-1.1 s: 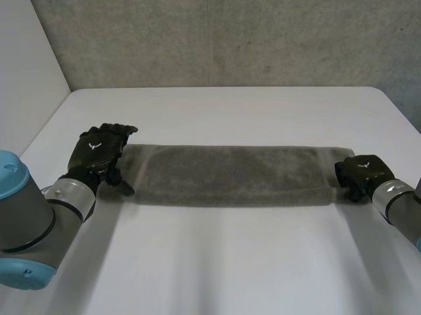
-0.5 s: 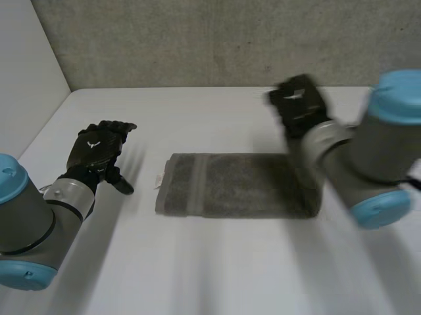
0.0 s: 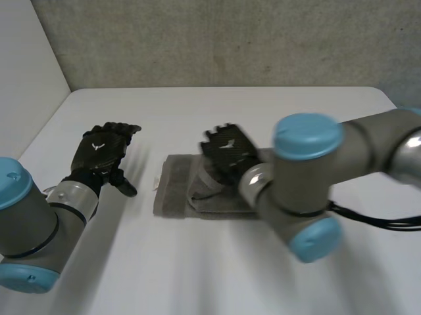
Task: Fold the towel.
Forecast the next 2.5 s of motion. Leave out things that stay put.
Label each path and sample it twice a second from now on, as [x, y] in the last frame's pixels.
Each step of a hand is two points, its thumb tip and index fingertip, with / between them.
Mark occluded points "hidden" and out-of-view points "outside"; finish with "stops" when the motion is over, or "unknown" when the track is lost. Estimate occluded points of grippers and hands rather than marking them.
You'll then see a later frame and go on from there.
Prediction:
gray towel: [223, 184] [224, 184] [224, 184] [222, 185] [224, 203] [212, 204]
left hand: [135, 194]/[140, 128] [212, 196]/[244, 139] [218, 199]/[230, 142] [178, 205]/[170, 152] [162, 211]/[160, 144] [169, 201]/[167, 132]
right hand: [216, 179]/[203, 148] [293, 222]/[272, 173] [289, 220]/[274, 188] [289, 209]/[282, 187] [269, 192]/[253, 168] [242, 198]/[224, 149]

